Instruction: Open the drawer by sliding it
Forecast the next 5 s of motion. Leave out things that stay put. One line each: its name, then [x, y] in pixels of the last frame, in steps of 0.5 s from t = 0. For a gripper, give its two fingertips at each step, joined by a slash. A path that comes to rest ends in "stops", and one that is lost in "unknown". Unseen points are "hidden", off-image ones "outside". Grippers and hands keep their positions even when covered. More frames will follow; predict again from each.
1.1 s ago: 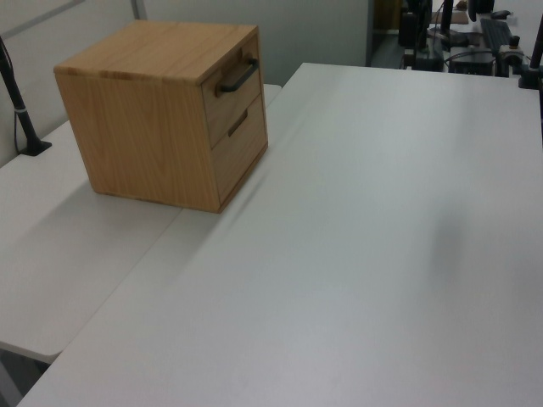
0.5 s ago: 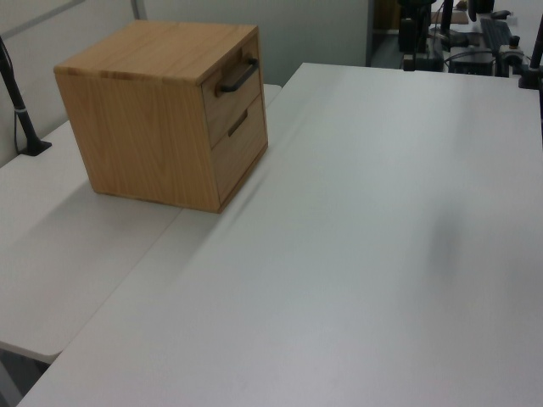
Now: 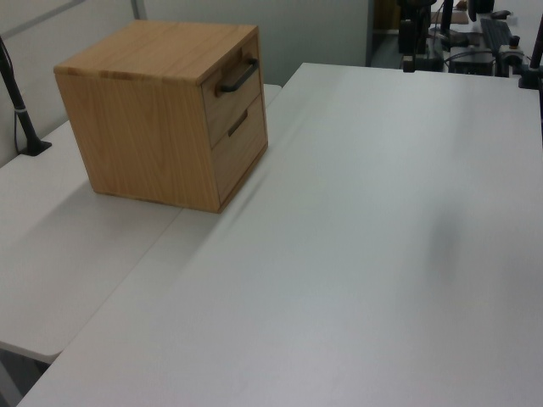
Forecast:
wooden drawer with black handle: [180, 85] [180, 85] [180, 85] [180, 85] [180, 85] [180, 85] [180, 85] [180, 85] [182, 85] [201, 88] [234, 92]
gripper: [419, 54]/[409, 72] [425, 61]/[404, 78] [389, 60]/[350, 63] [333, 78]/[297, 63] [292, 77]/[264, 50] [266, 89]/[247, 64] [254, 81]/[244, 69] [245, 82]/[241, 75] [245, 81]/[241, 76] [269, 84]/[265, 78] [306, 88]/[302, 83]

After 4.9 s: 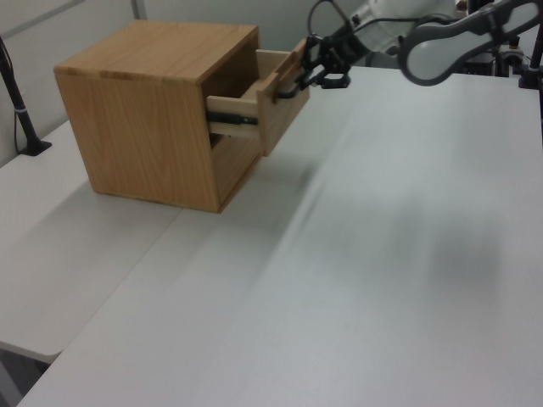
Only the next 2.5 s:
wooden drawer with black handle: [230, 92] [255, 95] stops
gripper: [301, 88]/[296, 82] [329, 91]/[325, 86] [349, 93]/[325, 68] [371, 63]/[336, 39] [404, 53]/[373, 58] [438, 57]/[436, 78]

